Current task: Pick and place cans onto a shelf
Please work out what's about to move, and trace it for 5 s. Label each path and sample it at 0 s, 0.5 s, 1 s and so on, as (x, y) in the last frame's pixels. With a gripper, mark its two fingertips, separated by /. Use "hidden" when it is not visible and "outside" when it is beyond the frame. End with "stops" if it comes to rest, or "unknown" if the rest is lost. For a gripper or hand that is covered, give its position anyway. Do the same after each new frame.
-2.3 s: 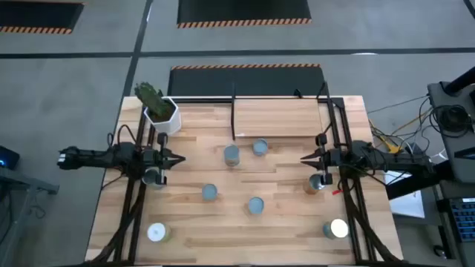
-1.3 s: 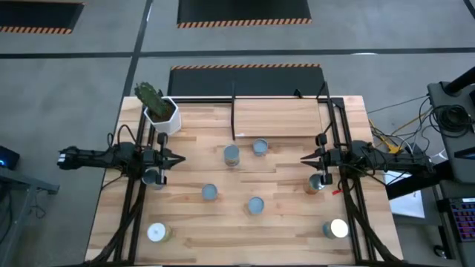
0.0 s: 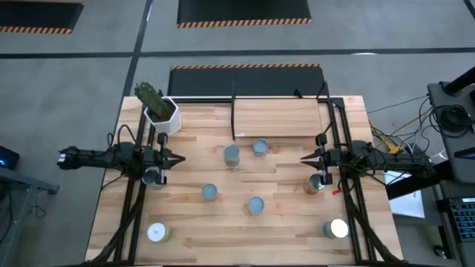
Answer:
robot's left gripper: (186, 159)/(186, 159) (177, 152)/(177, 152) (162, 143)/(162, 143) (195, 149)/(195, 149) (210, 180)/(210, 180) (205, 210)/(205, 210) (206, 197)/(208, 208) (208, 184)/(211, 203) (209, 181)/(212, 199) (209, 184)/(211, 200) (211, 185)/(214, 200)
robot's right gripper: (299, 163)/(299, 162) (300, 161)/(299, 160) (306, 154)/(305, 153) (314, 142)/(314, 140) (314, 142)/(314, 141) (312, 144)/(312, 142) stops

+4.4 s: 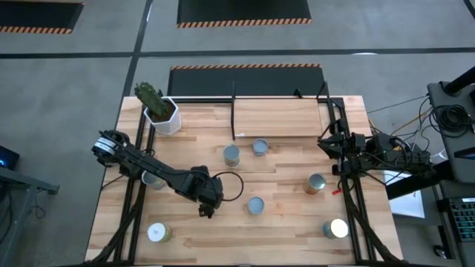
robot's left gripper: (209, 184)/(211, 201) (209, 185)/(211, 199) (224, 175)/(226, 191) (248, 142)/(250, 159) (259, 121)/(262, 136) (253, 112)/(259, 125) (253, 118)/(258, 131) (250, 117)/(255, 128) (249, 117)/(254, 129) (249, 116)/(254, 129) (266, 132)/(268, 149)

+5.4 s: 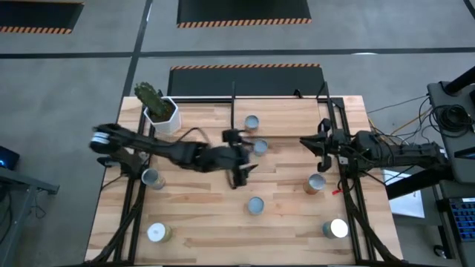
robot's left gripper: (252, 144)/(256, 162) (228, 136)/(234, 153) (230, 133)/(232, 138) (229, 136)/(229, 136) stops
robot's right gripper: (293, 143)/(293, 141) (282, 136)/(282, 134) (274, 125)/(275, 123) (268, 117)/(269, 116) (260, 116)/(260, 115) (248, 117)/(248, 116) (249, 119)/(249, 118) (254, 113)/(254, 112) (261, 107)/(262, 106) (264, 117)/(265, 116) (258, 120)/(258, 118)

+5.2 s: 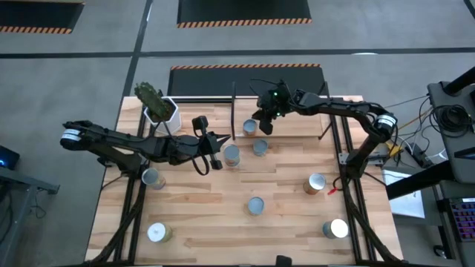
robot's right gripper: (252, 117)/(252, 116) (248, 122)/(248, 121) (253, 112)/(253, 111) (263, 112)/(263, 111) (258, 124)/(258, 123) (261, 108)/(262, 107) (257, 124)/(257, 123) (256, 122)/(256, 120) (246, 116)/(246, 115) (249, 115)/(250, 114) (252, 117)/(252, 116)

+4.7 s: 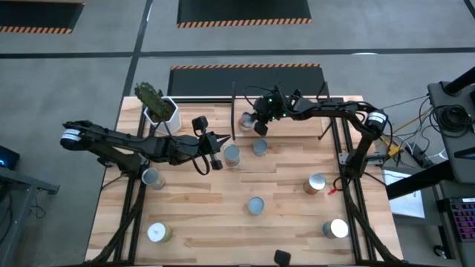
small can with orange label: (246, 122) (244, 122) (243, 118) (240, 115) (240, 111) (240, 111) (243, 102) (242, 104) (241, 101) (250, 109) (270, 135)
robot's right gripper: (251, 117)/(252, 116) (251, 115)/(252, 114) (249, 113)/(250, 111) (242, 111)/(243, 110) (242, 110)/(243, 109) (237, 108)/(237, 107) (249, 113)/(250, 112) (244, 96)/(244, 95) (238, 89)/(238, 88) (244, 100)/(245, 99) (250, 108)/(250, 107)

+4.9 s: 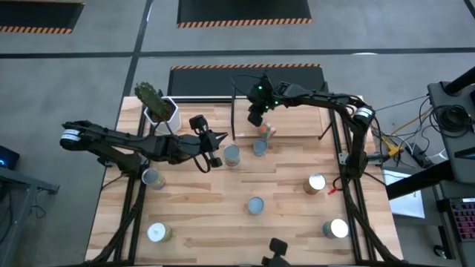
small can with orange label: (266, 131) (286, 151) (284, 150) (284, 150) hidden hidden hidden hidden (277, 182) stops
robot's left gripper: (227, 133)/(227, 133) (227, 135)/(227, 135) (228, 136)/(228, 136) (228, 136)/(228, 136) (228, 136)/(228, 136) (228, 136)/(228, 136) (228, 136)/(228, 136) (237, 164)/(237, 164) (252, 175)/(252, 177) (265, 168)/(263, 186) (269, 172)/(265, 190)
robot's right gripper: (249, 109)/(249, 108) (264, 124)/(264, 123) (290, 142)/(290, 141) (289, 144)/(294, 140) (282, 152)/(295, 142) (281, 155)/(292, 145) (284, 155)/(291, 147) (286, 173)/(283, 161) (284, 183)/(275, 172) (282, 185)/(273, 176) (282, 185)/(273, 176)

